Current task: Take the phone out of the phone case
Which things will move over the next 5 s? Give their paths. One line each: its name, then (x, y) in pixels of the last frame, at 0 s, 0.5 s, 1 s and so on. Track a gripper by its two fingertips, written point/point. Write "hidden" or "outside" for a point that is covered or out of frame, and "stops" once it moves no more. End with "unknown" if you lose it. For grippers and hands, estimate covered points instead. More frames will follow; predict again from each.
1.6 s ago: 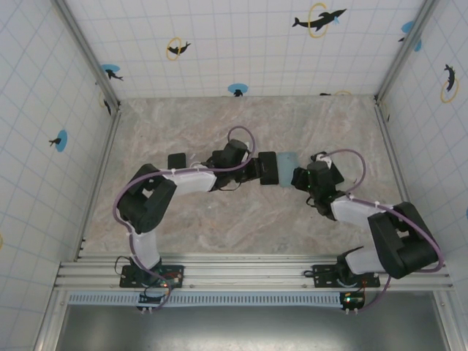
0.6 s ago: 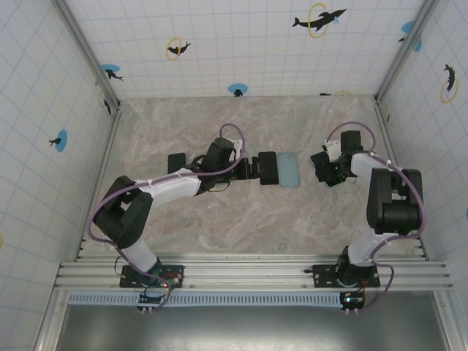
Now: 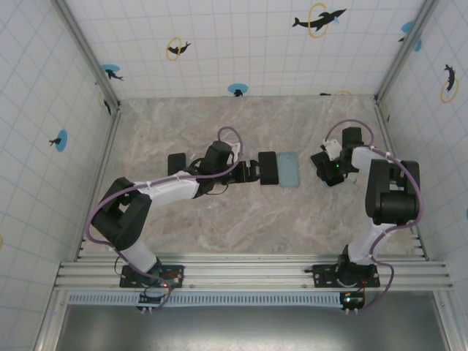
black smartphone: (328, 169) (323, 166) (319, 164) (303, 163) (296, 163) (293, 162) (289, 154) (290, 143) (291, 139) (289, 134) (285, 128)
light blue phone case: (328, 169) (323, 166) (319, 164) (303, 163) (296, 163) (293, 162) (289, 154) (290, 143) (291, 139) (289, 134) (285, 128)
robot's left gripper: (248, 173)/(266, 170) (249, 173)/(266, 171) (262, 164)/(277, 160) (283, 156)/(295, 151) (287, 154)/(293, 151) (290, 151)/(291, 151) (284, 145)/(285, 145) (285, 129)/(286, 128) (284, 130)/(285, 129) (283, 126)/(283, 125) (277, 121)/(278, 120)
robot's right gripper: (318, 174)/(337, 167) (320, 174)/(336, 169) (314, 168)/(331, 165) (294, 167)/(310, 164) (286, 166)/(302, 163) (284, 166)/(300, 162) (289, 171)/(307, 168) (288, 169)/(293, 172) (289, 160)/(290, 162) (288, 157)/(289, 157) (286, 152)/(286, 153)

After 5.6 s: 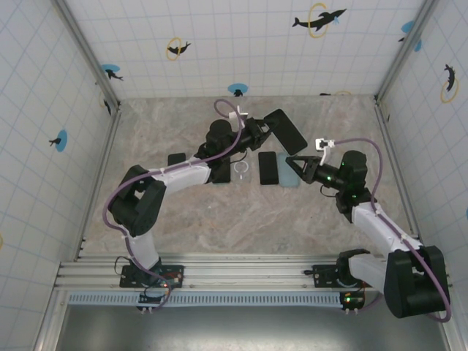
black smartphone: (286, 132) (280, 146) (274, 155) (273, 158) (273, 157) (273, 157) (272, 156) (273, 156) (272, 155) (273, 161) (275, 154)
light blue phone case: (286, 132) (280, 146) (274, 155) (273, 158) (273, 157) (273, 157) (272, 156) (273, 156) (273, 155) (273, 161) (275, 154)
robot's left gripper: (278, 124)/(279, 123) (278, 134)/(278, 134) (274, 145)/(274, 146) (274, 147)/(274, 148) (274, 146)/(274, 147) (274, 146)/(273, 148) (273, 147)/(272, 149) (274, 146)/(273, 147) (274, 144)/(274, 145) (275, 150)/(275, 150) (274, 142)/(274, 143)
robot's right gripper: (287, 158)/(289, 158) (293, 172)/(299, 167) (283, 184)/(286, 177) (276, 184)/(278, 178) (275, 182)/(276, 178) (274, 181)/(275, 178) (275, 179)/(276, 177) (277, 177)/(278, 175) (276, 176)/(278, 171) (272, 168)/(276, 162) (276, 167)/(280, 162)

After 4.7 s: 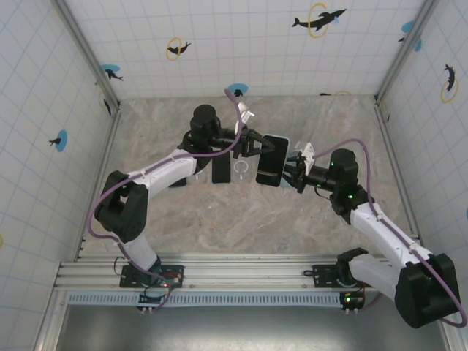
black smartphone: (273, 160) (277, 150) (280, 143) (280, 145) (283, 149) (286, 145) (286, 139) (285, 135) (282, 135) (281, 136) (278, 137)
light blue phone case: (273, 160) (277, 150) (280, 143) (280, 145) (283, 149) (286, 145) (286, 140) (285, 136) (283, 136) (282, 137) (279, 138)
robot's left gripper: (275, 148)/(275, 149) (273, 136)/(273, 135) (275, 130)/(275, 129) (274, 133)/(274, 131) (274, 138)/(275, 132) (269, 154)/(271, 148) (278, 163)/(280, 156) (283, 160)/(284, 153) (284, 157)/(284, 150) (282, 155)/(282, 148) (281, 153)/(281, 147)
robot's right gripper: (272, 168)/(276, 162) (281, 161)/(285, 158) (291, 151)/(292, 151) (291, 152)/(291, 152) (294, 156)/(294, 156) (304, 152)/(304, 153) (299, 145)/(299, 145) (294, 143)/(294, 144) (291, 142)/(291, 143) (289, 143)/(289, 143) (286, 144)/(286, 145)

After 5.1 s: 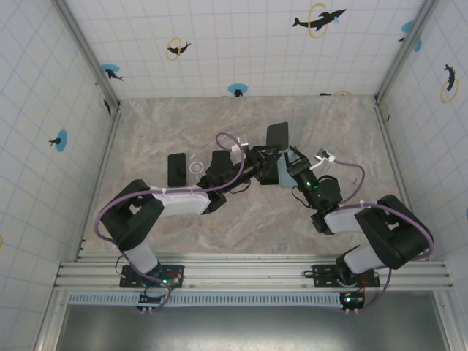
black smartphone: (278, 137) (278, 135) (282, 132) (282, 126) (288, 124) (286, 127) (299, 142) (310, 153) (312, 159) (315, 164) (315, 167)
light blue phone case: (279, 138) (278, 135) (282, 132) (283, 127) (289, 121) (314, 118) (326, 129) (333, 133) (337, 139) (341, 145) (343, 148)
robot's left gripper: (281, 152)/(281, 147) (283, 150)/(283, 148) (287, 149)/(287, 148) (289, 144)/(289, 143) (294, 142)/(294, 141) (291, 146)/(291, 145) (303, 160)/(303, 159) (313, 170)/(314, 169) (319, 179)/(320, 177) (319, 181)/(320, 180) (318, 183)/(322, 179)
robot's right gripper: (286, 144)/(286, 145) (286, 143)/(286, 143) (293, 140)/(293, 141) (294, 136)/(294, 136) (297, 129)/(298, 129) (321, 127)/(321, 127) (332, 135)/(333, 135) (342, 138)/(342, 139) (349, 143)/(349, 144) (349, 151)/(349, 151) (350, 152)/(350, 153)

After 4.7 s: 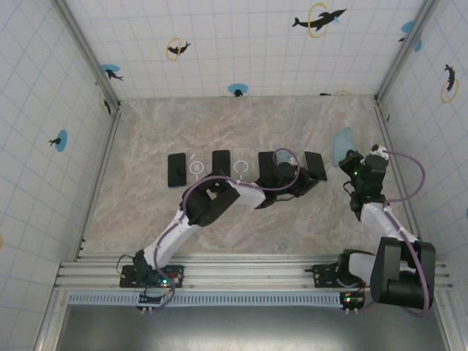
light blue phone case: (343, 147) (342, 149) (342, 151) (341, 153) (342, 155) (342, 156) (341, 159) (333, 166) (335, 169) stops
robot's left gripper: (320, 180)/(322, 178) (317, 184)/(322, 179) (314, 186)/(321, 181) (311, 185)/(320, 180) (308, 189)/(317, 186) (310, 183)/(320, 180) (311, 175)/(321, 173) (291, 155)/(304, 153) (281, 159)/(294, 156) (276, 154)/(288, 151) (255, 148)/(273, 148)
robot's right gripper: (349, 151)/(350, 152) (349, 153)/(349, 154) (348, 155)/(349, 155) (348, 156)/(349, 157) (349, 156)/(350, 157) (350, 156)/(351, 157) (346, 162)/(347, 163) (340, 168)/(341, 169) (340, 170)/(344, 174) (342, 172)/(350, 177) (332, 161)/(347, 167)

